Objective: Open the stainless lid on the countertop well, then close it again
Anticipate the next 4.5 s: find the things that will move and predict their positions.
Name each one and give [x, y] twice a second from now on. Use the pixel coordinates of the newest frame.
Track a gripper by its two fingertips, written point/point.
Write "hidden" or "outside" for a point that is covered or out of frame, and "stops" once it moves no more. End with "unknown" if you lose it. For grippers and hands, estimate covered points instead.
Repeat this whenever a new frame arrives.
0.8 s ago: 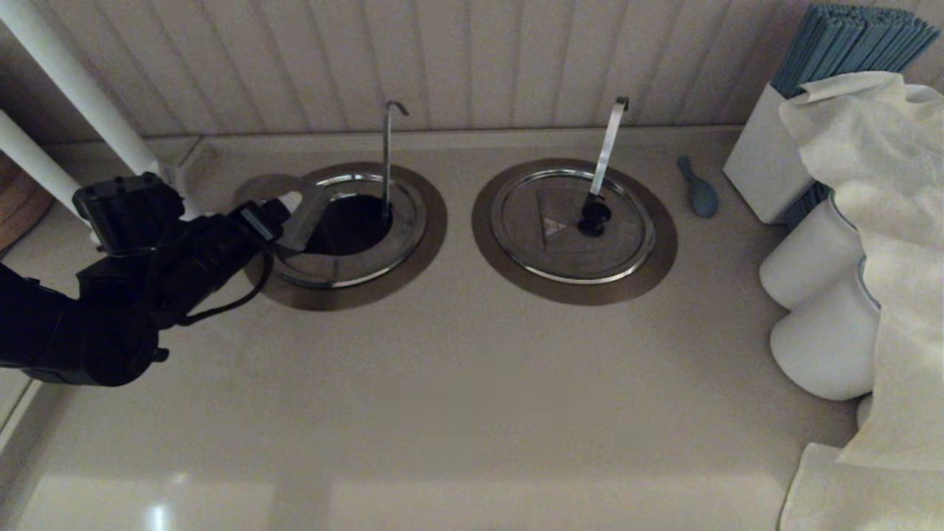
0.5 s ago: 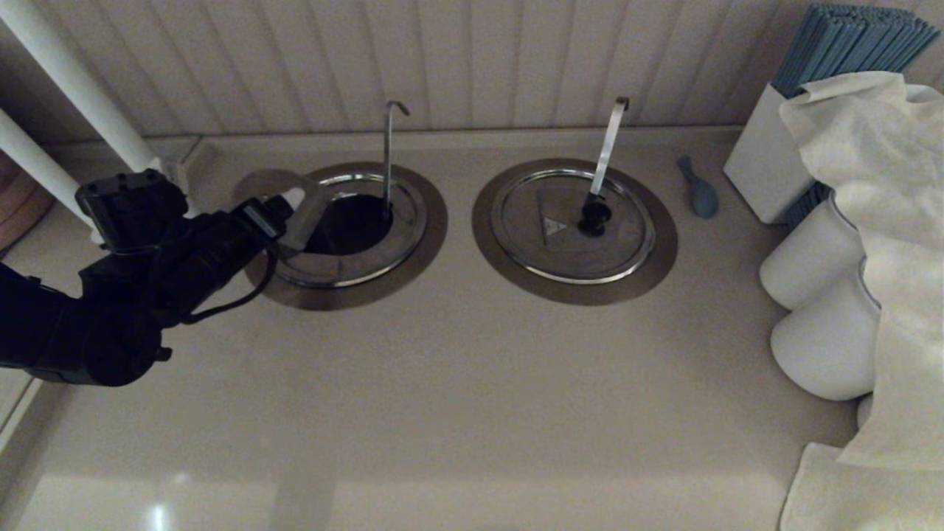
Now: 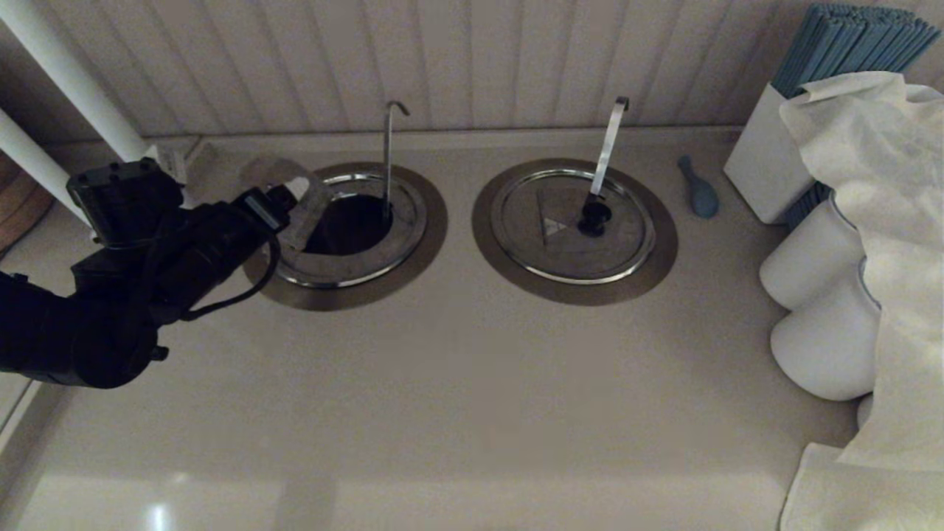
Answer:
hinged stainless lid with black knob: [285, 201] [304, 195] [354, 224] [361, 229] stops
robot's left gripper: [257, 223]/[306, 187] [278, 221]/[328, 185] [292, 227]/[343, 193] [290, 225]/[342, 192] [286, 190]/[353, 177] [184, 117]/[213, 110] outside outside outside outside

